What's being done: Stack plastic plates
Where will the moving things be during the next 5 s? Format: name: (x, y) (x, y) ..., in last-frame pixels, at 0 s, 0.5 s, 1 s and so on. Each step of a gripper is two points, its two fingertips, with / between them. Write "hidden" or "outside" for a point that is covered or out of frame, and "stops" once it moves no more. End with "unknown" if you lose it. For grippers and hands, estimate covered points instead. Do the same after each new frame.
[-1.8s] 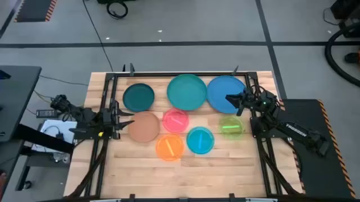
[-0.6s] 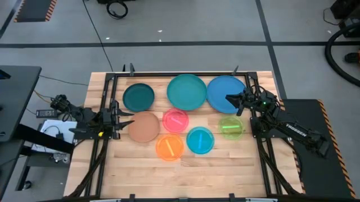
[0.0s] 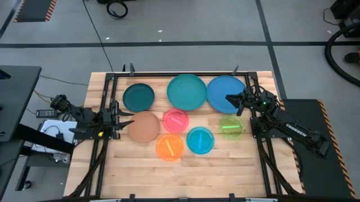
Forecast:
robot's left gripper: (134, 115)/(134, 121) (131, 111)/(131, 116) (130, 110)/(130, 116) (139, 114)/(138, 120) (145, 121)/(146, 126) (144, 122)/(145, 127) (144, 122)/(145, 127) (143, 122)/(144, 127) (140, 123)/(141, 129) (140, 126)/(140, 132) (141, 115)/(142, 121)
robot's right gripper: (225, 97)/(226, 96) (225, 97)/(226, 96) (227, 93)/(228, 91) (228, 91)/(228, 90) (212, 99)/(213, 97) (200, 105)/(201, 103) (196, 111)/(197, 108) (195, 111)/(194, 106) (196, 112)/(194, 106) (196, 113)/(194, 107) (197, 114)/(195, 108)

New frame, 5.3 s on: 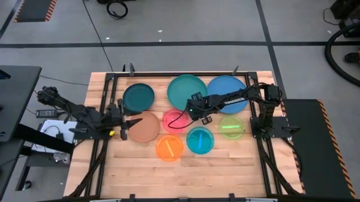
large teal plate: (187, 93) (187, 93) (189, 91) (203, 85) (221, 87) (226, 90) stops
robot's right gripper: (199, 112)/(197, 107) (199, 111)/(198, 108) (196, 106)/(196, 106) (207, 103)/(207, 102) (218, 104)/(218, 103) (219, 107)/(220, 106) (214, 105)/(216, 100) (189, 104)/(189, 98) (180, 106)/(181, 100) (168, 107)/(168, 101) (154, 111)/(153, 106)

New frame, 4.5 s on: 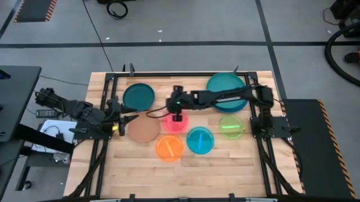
dark teal plate: (138, 98) (138, 98) (138, 98) (141, 96) (145, 93) (149, 90) (161, 87) (179, 85) (193, 85) (207, 87) (221, 88)
robot's right gripper: (168, 107)/(168, 101) (154, 111)/(153, 106) (150, 108)/(148, 103) (151, 108)/(149, 103) (152, 106)/(152, 105) (152, 102)/(152, 102) (166, 102)/(166, 101) (179, 101)/(179, 100) (187, 99)/(187, 98) (198, 99)/(198, 98) (215, 102)/(215, 101)

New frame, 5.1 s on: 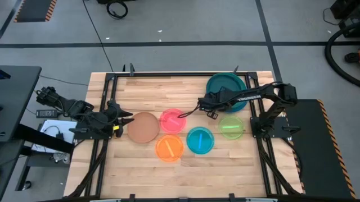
robot's left gripper: (133, 115)/(135, 119) (133, 115)/(135, 119) (133, 115)/(135, 119) (133, 115)/(135, 119) (137, 116)/(138, 121) (138, 135)/(139, 140) (136, 142)/(135, 147) (135, 140)/(134, 145) (135, 140)/(134, 145) (134, 142)/(134, 142) (140, 137)/(140, 138)
robot's right gripper: (217, 102)/(217, 101) (219, 100)/(220, 100) (218, 102)/(219, 101) (218, 104)/(219, 102) (214, 104)/(216, 100) (204, 101)/(206, 96) (188, 112)/(189, 106) (186, 116)/(186, 110) (186, 116)/(186, 110) (186, 120)/(185, 114) (182, 128)/(180, 122)

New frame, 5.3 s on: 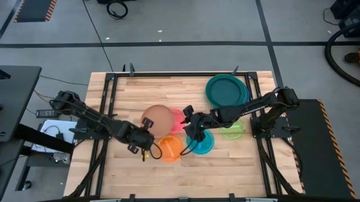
salmon plate: (157, 121) (167, 117) (172, 114) (175, 114) (175, 114) (181, 108) (196, 97) (214, 91) (225, 91) stops
robot's left gripper: (149, 135)/(149, 135) (158, 132)/(158, 132) (164, 130)/(163, 130) (166, 129)/(166, 131) (167, 128)/(167, 130) (164, 123)/(163, 131) (162, 119)/(162, 127) (166, 116)/(166, 123) (170, 115)/(170, 122) (161, 106)/(162, 113) (156, 106)/(157, 113)
robot's right gripper: (183, 128)/(181, 123) (184, 123)/(181, 118) (181, 123)/(177, 119) (180, 121)/(178, 118) (181, 121)/(180, 120) (186, 116)/(185, 114) (196, 105)/(196, 103) (212, 99)/(212, 97) (221, 98)/(222, 96) stops

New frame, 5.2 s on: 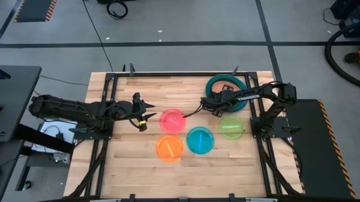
robot's left gripper: (155, 107)/(157, 114) (155, 110)/(156, 117) (153, 111)/(155, 118) (153, 111)/(155, 118) (153, 111)/(155, 118) (153, 119)/(154, 125) (155, 132)/(155, 138) (156, 137)/(158, 141) (158, 140)/(160, 143) (159, 142)/(159, 142) (165, 134)/(165, 134)
robot's right gripper: (221, 100)/(223, 97) (216, 105)/(219, 97) (216, 102)/(220, 94) (212, 101)/(215, 93) (198, 116)/(200, 106) (193, 130)/(194, 121) (196, 133)/(196, 125) (194, 130)/(194, 123) stops

